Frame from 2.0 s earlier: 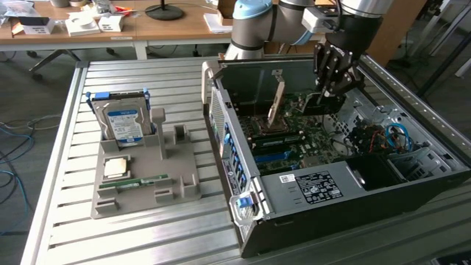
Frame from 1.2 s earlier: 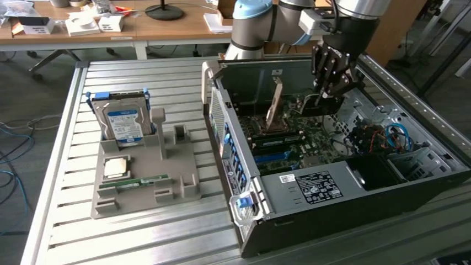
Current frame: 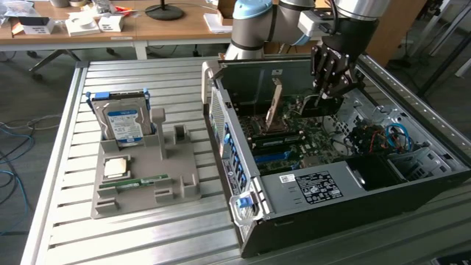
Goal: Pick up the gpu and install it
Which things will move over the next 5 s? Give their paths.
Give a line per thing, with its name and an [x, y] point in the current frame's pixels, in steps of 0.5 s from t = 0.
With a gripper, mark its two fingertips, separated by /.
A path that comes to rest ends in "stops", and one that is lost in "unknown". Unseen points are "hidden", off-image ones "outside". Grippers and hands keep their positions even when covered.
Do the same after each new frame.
graphics card with metal bracket: [304, 107] [303, 107] [303, 108] [303, 109] [302, 110] [302, 111] [301, 112] [300, 114] [299, 117] stops
black robot gripper: [319, 105]/[317, 100] [318, 105]/[317, 101] [318, 105]/[316, 101] [317, 107]/[316, 102] [317, 107]/[315, 103] [316, 108]/[315, 104] [316, 110]/[314, 105] [315, 112]/[313, 108] [313, 115]/[312, 110] stops

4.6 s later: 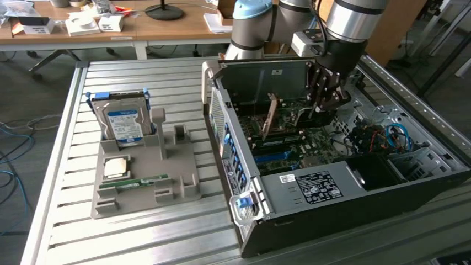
graphics card with metal bracket: [298, 119] [297, 120] [296, 121] [296, 122] [295, 123] [294, 126] [293, 128] [292, 129] [291, 130] [288, 131] [287, 132]
black robot gripper: [312, 117]/[311, 113] [311, 118]/[309, 113] [310, 119]/[309, 114] [309, 121]/[308, 116] [308, 122]/[307, 118] [308, 124]/[306, 120] [307, 126]/[305, 122] [305, 127]/[304, 123] [304, 128]/[302, 124] [301, 129]/[300, 125] [300, 131]/[299, 127]

